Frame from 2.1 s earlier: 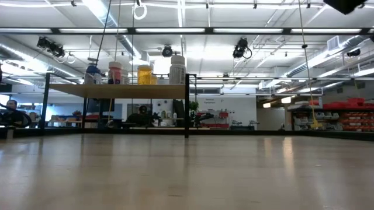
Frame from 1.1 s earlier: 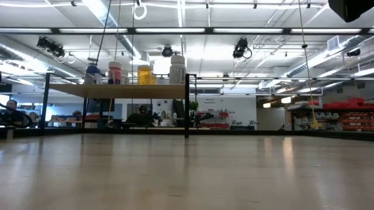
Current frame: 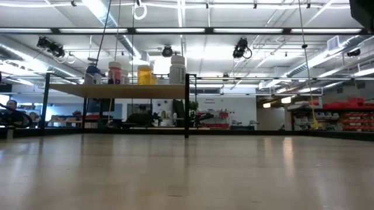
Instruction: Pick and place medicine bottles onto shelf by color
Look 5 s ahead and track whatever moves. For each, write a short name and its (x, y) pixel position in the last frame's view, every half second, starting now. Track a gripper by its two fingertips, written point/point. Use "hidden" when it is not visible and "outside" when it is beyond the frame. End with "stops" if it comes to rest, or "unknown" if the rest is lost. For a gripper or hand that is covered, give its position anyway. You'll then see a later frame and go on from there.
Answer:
amber pill bottle with white cap: hidden hidden hidden hidden hidden (130, 90) (139, 111) (156, 114) (170, 121) (168, 124) (168, 125)
robot's right gripper: outside outside outside outside (198, 60)/(213, 81) (132, 67)/(147, 81) (134, 91)/(150, 101) (150, 96)/(167, 105) (163, 104)/(180, 111) (156, 95)/(181, 108) (180, 41)/(194, 56)

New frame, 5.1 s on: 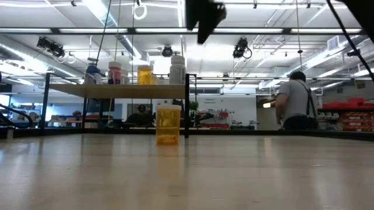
amber pill bottle with white cap: (168, 125) (168, 125) (168, 125) (168, 125) (168, 125) (168, 125) (168, 125) (169, 125) (143, 79) (117, 64) (91, 58)
robot's left gripper: outside outside (169, 49)/(172, 31) (169, 89)/(171, 80) (171, 104)/(176, 100) (164, 118)/(166, 116) (166, 118)/(170, 115) (166, 118)/(171, 115) (151, 74)/(156, 65) (94, 43)/(101, 37) (74, 45)/(85, 44)
robot's right gripper: (189, 31)/(199, 45) outside outside outside outside outside outside outside outside outside outside

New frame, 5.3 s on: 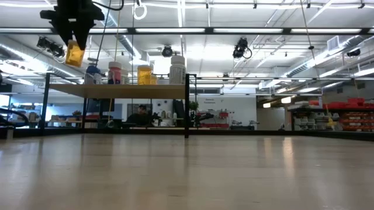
amber pill bottle with white cap: (75, 54) (77, 62) (82, 67) (81, 68) (84, 72) (85, 74) (83, 75) stops
robot's left gripper: (71, 49)/(82, 50) (76, 54)/(88, 55) (78, 63)/(91, 63) (75, 64)/(88, 65) (76, 72)/(89, 72) (78, 72)/(91, 71) (77, 71)/(90, 72) (74, 71)/(91, 72) (80, 52)/(98, 48) outside outside

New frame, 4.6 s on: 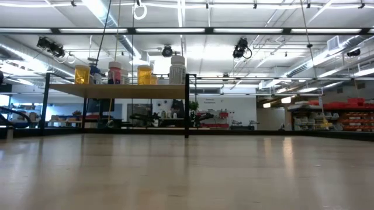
robot's left gripper: outside outside outside outside outside outside (96, 12)/(96, 12) (93, 69)/(92, 68) stops
robot's right gripper: outside outside outside outside (290, 23)/(290, 23) (284, 37)/(284, 38) (286, 40)/(285, 41) (284, 49)/(284, 49) (283, 38)/(283, 39) outside outside

